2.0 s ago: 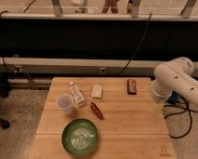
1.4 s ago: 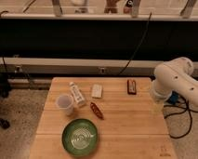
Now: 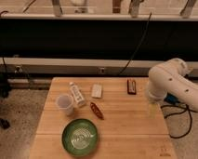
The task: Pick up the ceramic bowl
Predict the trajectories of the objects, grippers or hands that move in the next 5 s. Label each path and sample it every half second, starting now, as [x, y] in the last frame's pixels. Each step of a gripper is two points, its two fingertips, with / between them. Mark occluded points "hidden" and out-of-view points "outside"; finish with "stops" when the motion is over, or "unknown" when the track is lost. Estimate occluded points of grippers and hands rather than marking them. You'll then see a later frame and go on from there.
robot's right gripper: [148, 116]/[142, 94] [144, 118]/[137, 95] [138, 120]/[129, 98] [135, 122]/[125, 99] [130, 124]/[119, 102] [127, 125]/[112, 105] [122, 125]/[106, 107] [117, 127]/[100, 110] [114, 128]/[95, 114] [112, 129]/[91, 117] [110, 133]/[90, 122]

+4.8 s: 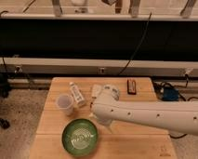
robot's right gripper: [111, 131]/[90, 120] [110, 134]/[89, 123] [110, 136]/[89, 125] [110, 137]/[90, 126] [110, 138]/[89, 128] [110, 139]/[89, 128] [110, 140]/[89, 129] [110, 141]/[89, 130] [109, 142]/[89, 131] stops

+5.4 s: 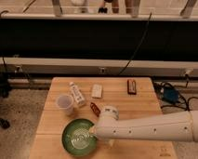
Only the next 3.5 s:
green ceramic bowl: [80, 137] [80, 137] [81, 137] [84, 131] [86, 127] [87, 126] [88, 126] [88, 125]
robot's right gripper: [109, 144]/[90, 134] [107, 144]/[91, 136] [104, 141]/[94, 136] [100, 137]/[98, 135] [100, 134]/[98, 133] [101, 133]/[99, 132] [102, 132]/[100, 131] [103, 131]/[101, 130]

